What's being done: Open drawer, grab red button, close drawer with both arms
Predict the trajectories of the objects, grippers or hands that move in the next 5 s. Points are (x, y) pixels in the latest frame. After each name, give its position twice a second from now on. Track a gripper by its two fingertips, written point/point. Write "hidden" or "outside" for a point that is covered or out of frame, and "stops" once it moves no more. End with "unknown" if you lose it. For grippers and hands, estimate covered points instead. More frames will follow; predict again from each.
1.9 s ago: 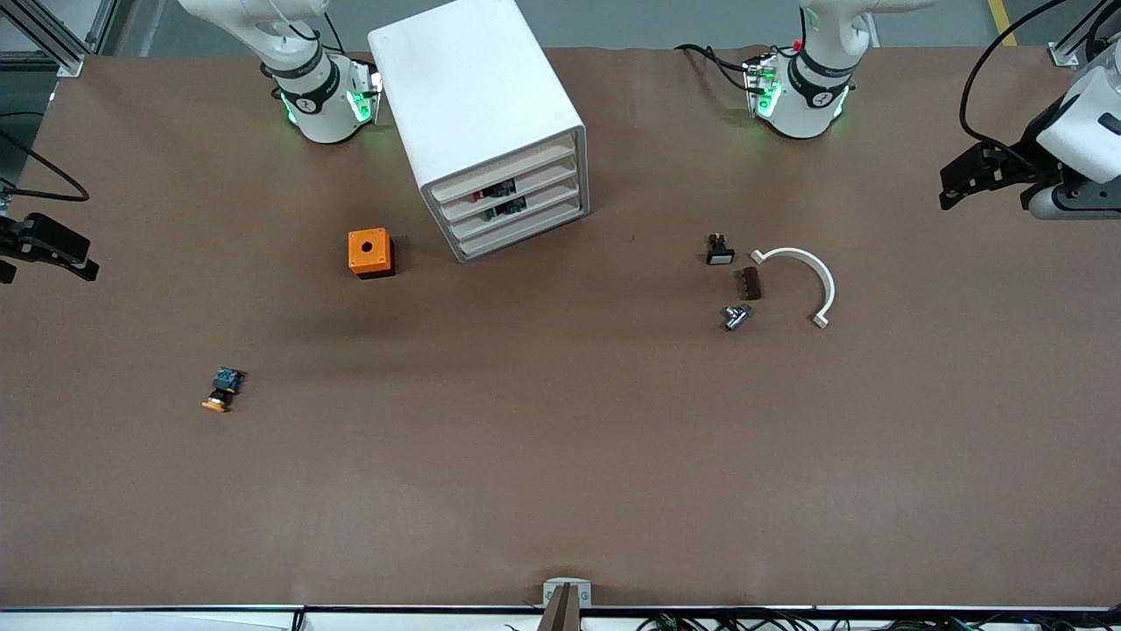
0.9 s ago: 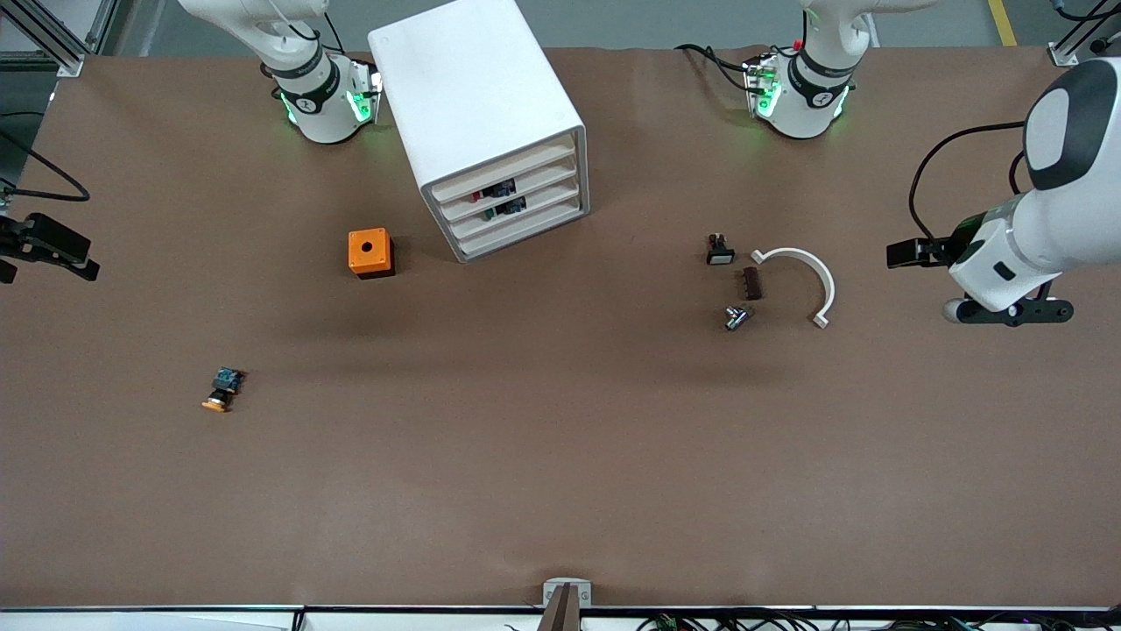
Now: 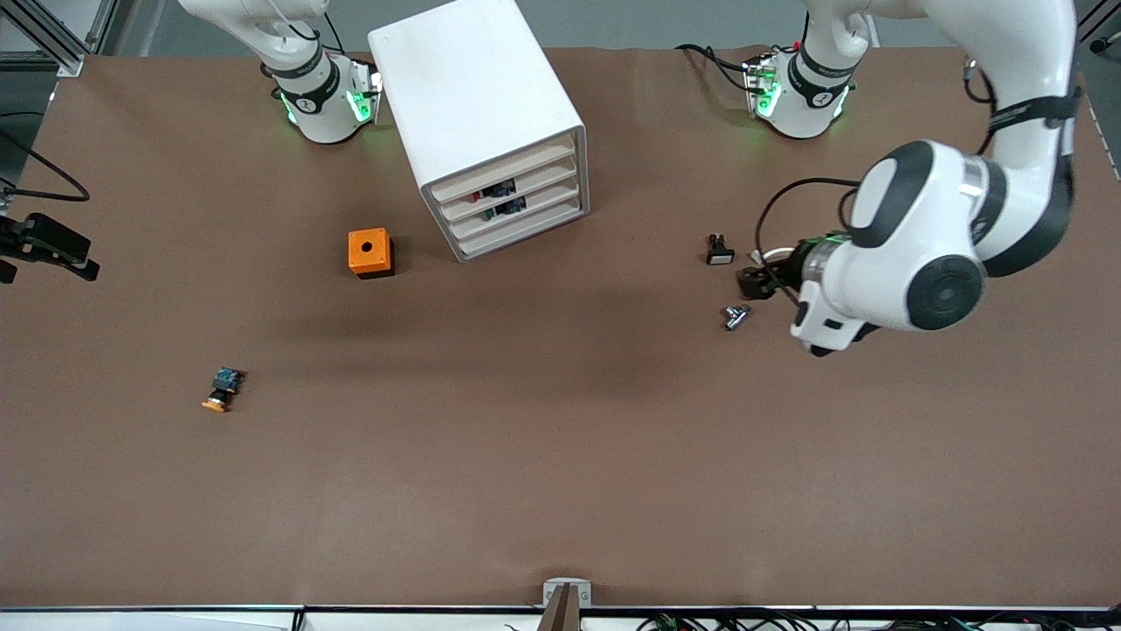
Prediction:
white drawer: (487, 147) (487, 147) (487, 147) (487, 147) (487, 147) (487, 147) (487, 147) (487, 147) (499, 171) (508, 194) (511, 203)
red push button: (494, 191) (494, 191) (494, 191) (494, 191) (494, 191) (494, 191) (494, 191) (494, 191) (507, 216) (516, 240) (518, 249)
robot's left gripper: (747, 270)/(798, 242) (661, 271)/(696, 229) (605, 252)/(621, 207) (574, 233)/(578, 194) (560, 206)/(559, 181) (550, 180)/(550, 159) (547, 167)/(547, 160) (548, 167)/(548, 162) (558, 188)/(558, 184) (573, 227)/(573, 221) (575, 236)/(574, 222)
robot's right gripper: (16, 276)/(93, 274) (16, 276)/(93, 274) (16, 276)/(93, 274) (17, 276)/(93, 274) (17, 276)/(93, 274) (17, 276)/(93, 274) (17, 276)/(94, 274) (17, 275)/(94, 273) (50, 281)/(125, 276) (143, 310)/(209, 315) (210, 309)/(270, 324)

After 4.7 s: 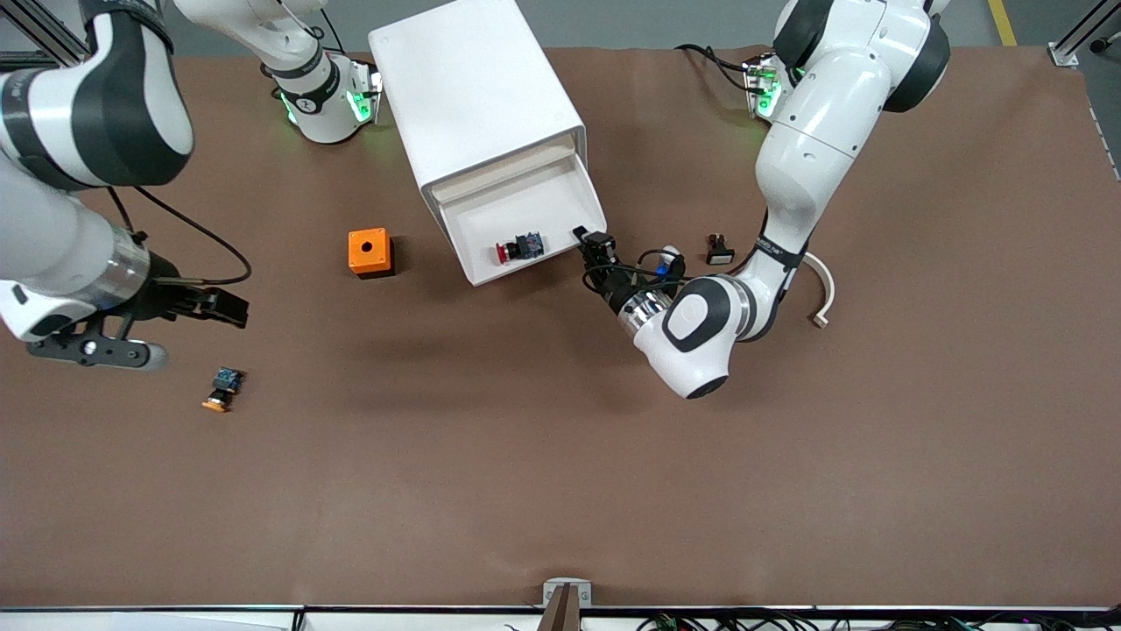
red push button: (518, 249) (518, 249) (518, 249) (518, 249) (518, 249) (518, 249) (517, 250) (507, 255) (481, 267) (395, 307) (298, 351)
robot's left gripper: (575, 232)/(575, 225) (571, 241)/(574, 216) (561, 251)/(585, 211) (573, 273)/(610, 237) (598, 308)/(647, 288) (604, 323)/(658, 308) (594, 336)/(649, 322) (592, 339)/(646, 324) (592, 338)/(646, 323) (593, 337)/(646, 322) (573, 325)/(624, 311)
robot's right gripper: (177, 313)/(241, 321) (256, 295)/(310, 320) (347, 266)/(388, 305) (429, 244)/(464, 285) (482, 234)/(512, 273) (509, 224)/(537, 261) (514, 226)/(537, 256) (521, 235)/(533, 250) (491, 248)/(504, 265) (399, 285)/(417, 299) (301, 325)/(321, 333)

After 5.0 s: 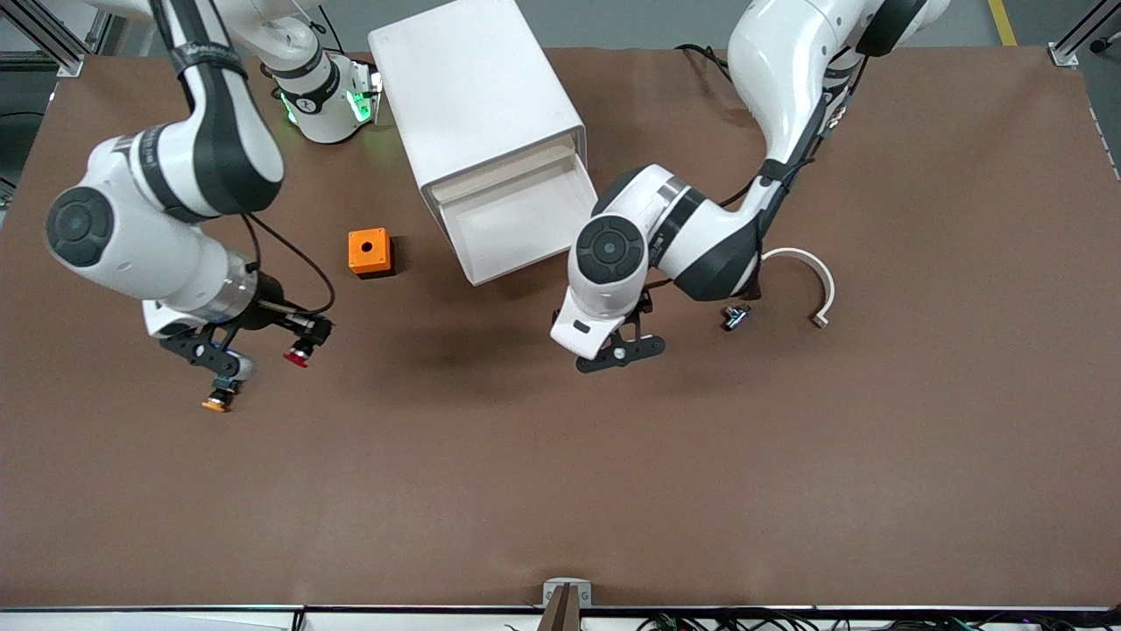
white drawer: (511, 203) (511, 203) (507, 194) (498, 173) (490, 155) stops
red push button: (303, 349) (270, 380) (262, 394) (260, 390) stops
robot's left gripper: (576, 327)/(627, 313) (544, 307)/(593, 292) (515, 273)/(561, 257) (490, 242)/(534, 223) (481, 222)/(524, 202) (478, 216)/(520, 196) (494, 257)/(536, 231) (597, 286)/(648, 257) (757, 253)/(819, 240) (905, 226)/(967, 229) (931, 251)/(998, 254)
robot's right gripper: (308, 323)/(327, 331) (262, 361)/(282, 363) (255, 382)/(274, 382) (253, 376)/(271, 376) (245, 377)/(279, 377) (211, 391)/(257, 392) (160, 366)/(211, 365) (104, 336)/(164, 333) (46, 297)/(115, 293) (26, 287)/(99, 283) (13, 286)/(90, 282)

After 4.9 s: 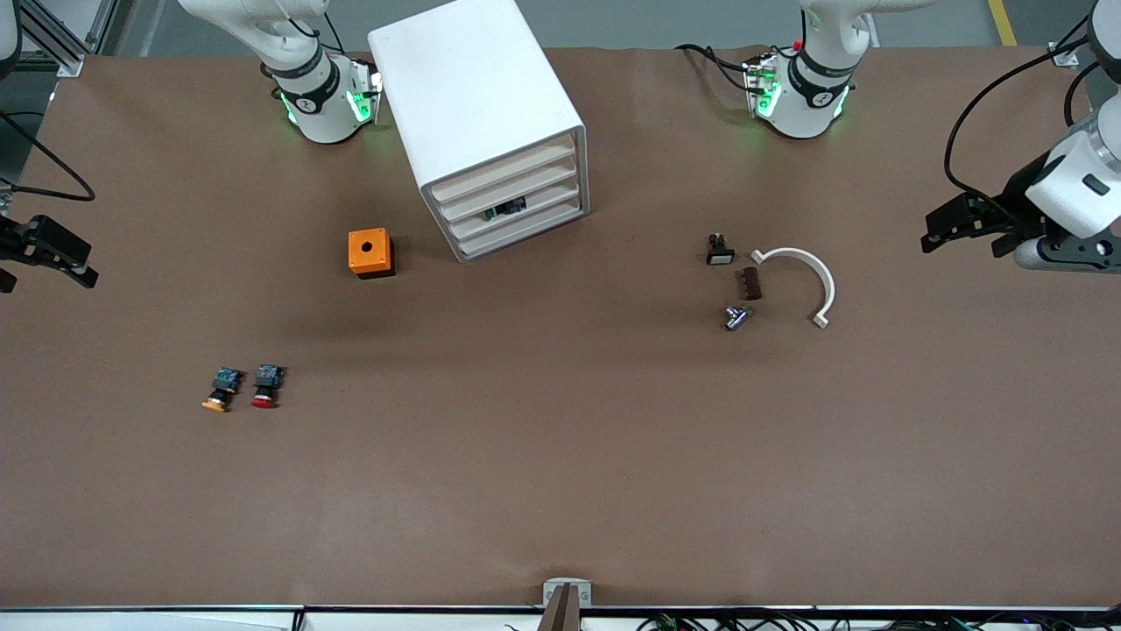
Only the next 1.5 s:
robot's left gripper: (926, 244)/(991, 247) (943, 262)/(1013, 263) (937, 250)/(1008, 251) (932, 249)/(1002, 251)
robot's right gripper: (15, 286)/(91, 282) (11, 274)/(89, 270) (10, 266)/(88, 262) outside/(77, 264)

